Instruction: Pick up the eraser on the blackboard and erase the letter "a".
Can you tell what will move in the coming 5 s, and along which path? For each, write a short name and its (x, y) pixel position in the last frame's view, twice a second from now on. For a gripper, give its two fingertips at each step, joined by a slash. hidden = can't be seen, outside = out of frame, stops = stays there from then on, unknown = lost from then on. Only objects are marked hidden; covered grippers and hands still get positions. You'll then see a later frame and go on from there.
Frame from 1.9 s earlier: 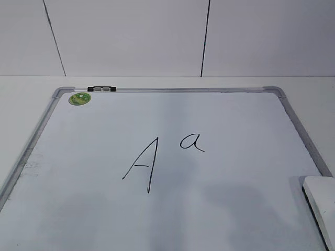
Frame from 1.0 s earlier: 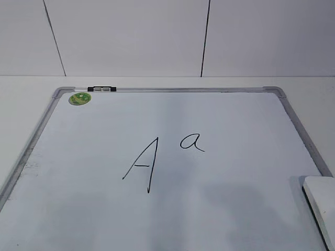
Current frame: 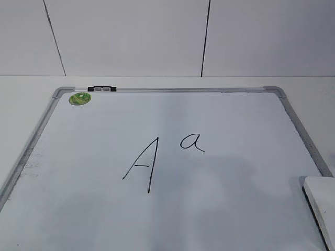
right gripper: outside outside outside outside outside outside (326, 220)/(334, 216) (324, 220)/(334, 217) (320, 221)/(334, 217) (319, 220)/(334, 216) (318, 223)/(334, 219)

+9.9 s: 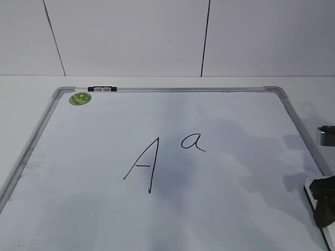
white eraser: (334, 215) (334, 209) (330, 202) (326, 193) (320, 182) (312, 167) (308, 161) stops
left gripper: outside outside outside outside outside (0, 138)/(3, 136) (0, 148)/(15, 146) (3, 159)/(18, 158) (5, 167)/(21, 166) (9, 169)/(22, 168) (14, 168)/(20, 168)
right gripper: (319, 227)/(334, 223) (320, 219)/(334, 214) (312, 211)/(334, 205) (306, 202)/(334, 196) (300, 191)/(334, 185) (293, 177)/(334, 170) (290, 170)/(334, 162) stops

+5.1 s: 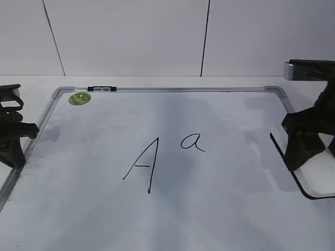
white eraser: (308, 161) (304, 155) (265, 142) (234, 138) (216, 135) (211, 139) (211, 142) (205, 145) (192, 152) (198, 149) (203, 146)
right gripper: (290, 170)/(334, 162) (285, 165)/(332, 156) (248, 151)/(289, 141) (219, 145)/(255, 136) (203, 142)/(236, 133) (198, 146)/(230, 136) (197, 149)/(229, 139) (192, 152)/(224, 141) (178, 161)/(211, 146) (184, 157)/(217, 144) (190, 153)/(222, 142)

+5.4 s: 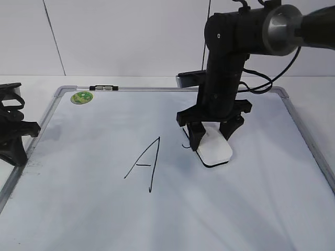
white eraser: (207, 144) (208, 144) (208, 144) (206, 145) (202, 147) (194, 152) (189, 151) (190, 138) (235, 95) (286, 49) (330, 28)
right gripper: (194, 151)/(226, 141) (195, 150)/(228, 140) (195, 150)/(227, 140) (193, 152)/(225, 141) (189, 155)/(221, 143) (181, 160)/(213, 148) (176, 160)/(209, 147) (177, 147)/(212, 134) (219, 106)/(257, 94) (267, 60)/(308, 50) (307, 39)/(334, 31)

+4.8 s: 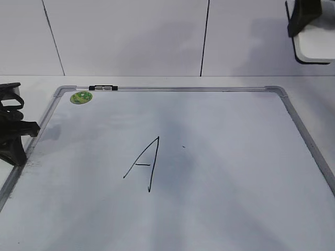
white eraser: (313, 25) (327, 45) (315, 82) (306, 112) (303, 130) (303, 140) (304, 141) (303, 142) (303, 144) stops
right gripper: (292, 37)/(334, 27) (306, 55)/(334, 48) (296, 90)/(332, 86) (289, 118)/(329, 115) (286, 135)/(324, 133) (286, 145)/(324, 143) (287, 146)/(325, 144) (287, 147)/(325, 145) (285, 148)/(323, 147) (285, 147)/(322, 147) (285, 142)/(321, 142)

